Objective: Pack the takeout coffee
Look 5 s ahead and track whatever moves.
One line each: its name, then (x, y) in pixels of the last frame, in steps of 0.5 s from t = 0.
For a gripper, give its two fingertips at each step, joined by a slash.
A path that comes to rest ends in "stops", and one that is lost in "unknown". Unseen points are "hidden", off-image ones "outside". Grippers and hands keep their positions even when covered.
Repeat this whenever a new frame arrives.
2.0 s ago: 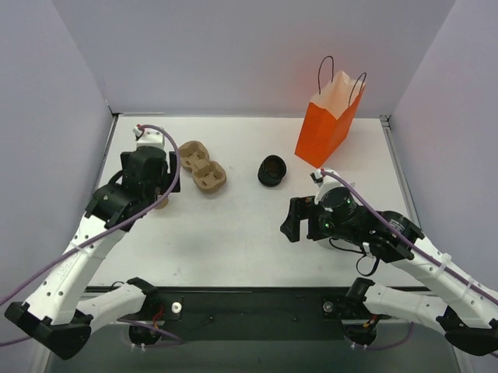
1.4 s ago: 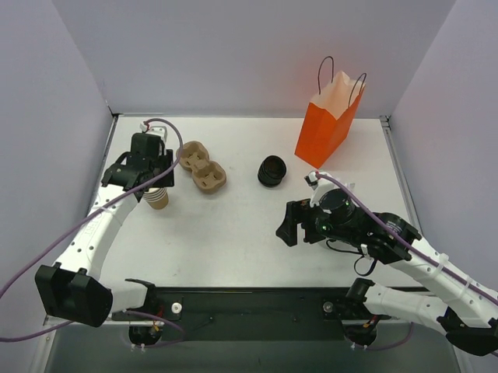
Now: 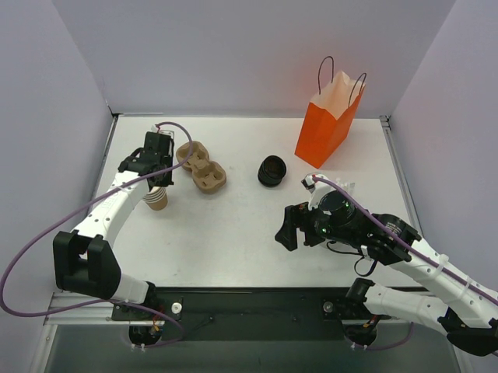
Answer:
brown paper cup: (150, 184) hidden hidden hidden hidden (227, 230) hidden (227, 231) stops
robot's left gripper: (161, 181)/(162, 181) (154, 176)/(154, 176) (153, 169)/(153, 169) (188, 175)/(188, 175) (230, 225)/(230, 225) (239, 230)/(241, 231) (229, 222)/(249, 232) (195, 206)/(221, 214) (194, 222)/(217, 234) stops
robot's right gripper: (277, 237)/(298, 228) (277, 237)/(298, 228) (276, 237)/(297, 228) (279, 233)/(301, 226) (288, 233)/(309, 227) (299, 241)/(321, 236) (292, 223)/(315, 220) (277, 184)/(301, 182) (262, 170)/(276, 169) (260, 168)/(270, 167) (261, 169)/(266, 169)

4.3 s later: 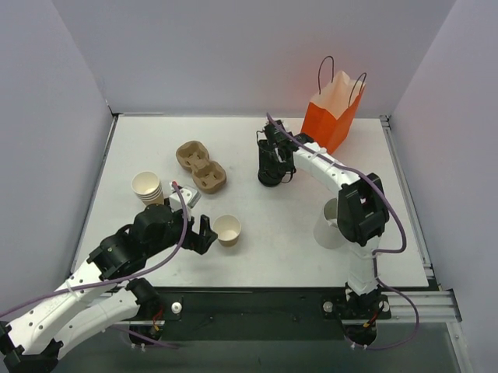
black cup lid: (273, 166) (273, 166) (273, 166) (273, 166) (256, 181) (227, 212) (225, 214) (226, 212) (226, 211) (223, 215) (223, 215)
robot's left gripper: (194, 222)/(217, 235) (193, 222)/(217, 234) (193, 222)/(217, 235) (192, 222)/(216, 235) (191, 222)/(213, 233) (195, 224)/(205, 230) (202, 221)/(210, 226) (218, 212)/(223, 217) (219, 209)/(224, 215) (214, 212)/(217, 220) (218, 210)/(220, 217)
robot's right gripper: (262, 170)/(274, 170) (259, 168)/(267, 168) (263, 169)/(264, 169) (263, 166)/(264, 166) (246, 178)/(247, 178) (220, 232)/(221, 230) (226, 224)/(226, 222) (227, 222)/(227, 221) (226, 222)/(226, 221) (227, 226)/(227, 225) (227, 226)/(226, 226)

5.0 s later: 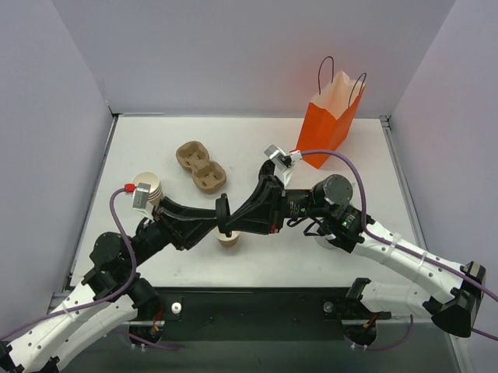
black cup lid: (223, 215) (223, 218) (221, 219) (219, 219) (216, 233) (220, 231) (224, 227) (226, 227) (225, 225) (226, 227) (228, 228)
robot's left gripper: (218, 210)/(220, 217) (221, 209)/(221, 215) (222, 213)/(222, 214) (207, 209)/(207, 209) (200, 233)/(200, 233) (207, 228)/(207, 228) (213, 224)/(213, 224) (216, 222)/(216, 222) (214, 221)/(214, 221) (217, 225)/(217, 225) (214, 224)/(220, 225)
robot's right gripper: (227, 226)/(226, 226) (228, 229)/(227, 229) (227, 232)/(226, 229) (251, 224)/(257, 211) (276, 221)/(298, 209) (280, 224)/(304, 213) stops

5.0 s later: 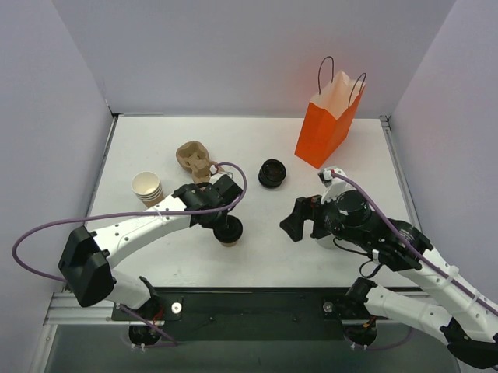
black cup lid: (228, 228) (228, 228) (221, 233) (210, 246) (200, 258) (190, 266) hidden hidden hidden (216, 192) (217, 191)
robot's left gripper: (214, 224)/(220, 225) (209, 223)/(220, 223) (209, 223)/(220, 223) (209, 223)/(219, 223) (209, 224)/(219, 224) (177, 220)/(188, 216) (141, 225)/(151, 215) (146, 225)/(156, 216) (156, 220)/(166, 212) (184, 206)/(188, 203) (208, 202)/(210, 201)
robot's right gripper: (281, 224)/(305, 216) (263, 224)/(284, 218) (242, 223)/(254, 220) (239, 223)/(250, 220) (231, 230)/(241, 227) (206, 256)/(216, 250) (187, 287)/(191, 274) (188, 287)/(190, 278) (195, 274)/(196, 273) (215, 190)/(215, 190) (211, 194)/(211, 194)

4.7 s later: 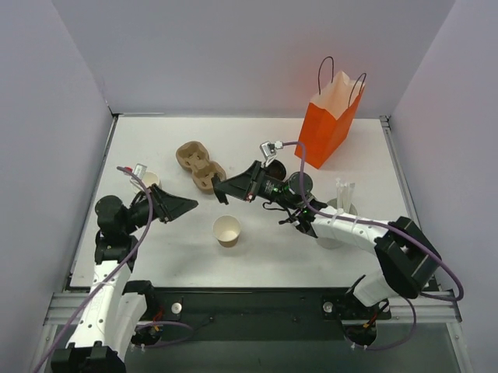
black cup lid: (219, 189) (216, 193) (212, 197) (209, 199) (208, 199) (211, 211) (221, 224) (223, 225) (225, 226) (228, 224) (230, 224)
robot's left gripper: (195, 201)/(197, 200) (207, 201)/(209, 201) (203, 202)/(207, 202) (204, 202)/(207, 201) (205, 202)/(205, 202) (196, 214)/(196, 214) (209, 223)/(209, 223) (214, 224)/(214, 224) (214, 226)/(214, 226) (217, 223)/(217, 223) (218, 222)/(218, 222)
robot's right gripper: (215, 187)/(215, 187) (210, 195)/(210, 195) (210, 195)/(210, 195) (204, 197)/(204, 197) (214, 196)/(214, 199) (247, 194)/(259, 191) (267, 208)/(289, 205) (261, 218)/(283, 213) (251, 225)/(271, 219) (244, 222)/(259, 218) (243, 219)/(252, 217)

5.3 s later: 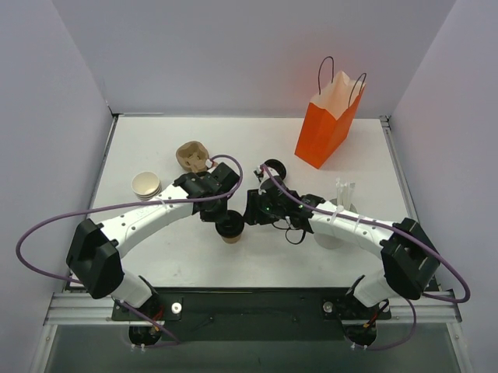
brown paper cup: (230, 227) (231, 226) (233, 224) (234, 223) (234, 221) (235, 221) (237, 221) (237, 221) (238, 220) (239, 221) (242, 226)
black cup lid: (230, 224) (231, 222) (233, 221) (233, 219) (233, 218) (234, 217) (236, 217) (237, 217) (237, 217) (237, 217) (238, 224)
robot's left gripper: (219, 221)/(219, 221) (220, 220)/(220, 220) (222, 219)/(222, 219) (223, 218)/(223, 218) (223, 217)/(223, 217) (224, 216)/(224, 216) (226, 215)/(227, 215) (227, 214)/(227, 214) (227, 215)/(228, 215) (228, 214)/(228, 214) (225, 221)/(229, 222)
robot's right gripper: (244, 218)/(251, 217) (245, 218)/(252, 216) (243, 217)/(249, 216) (244, 215)/(248, 215) (245, 214)/(248, 214) (251, 216)/(257, 216) (253, 212)/(258, 212) (251, 218)/(255, 218) (251, 217)/(253, 217) (252, 217)/(254, 218) (256, 213)/(262, 213)

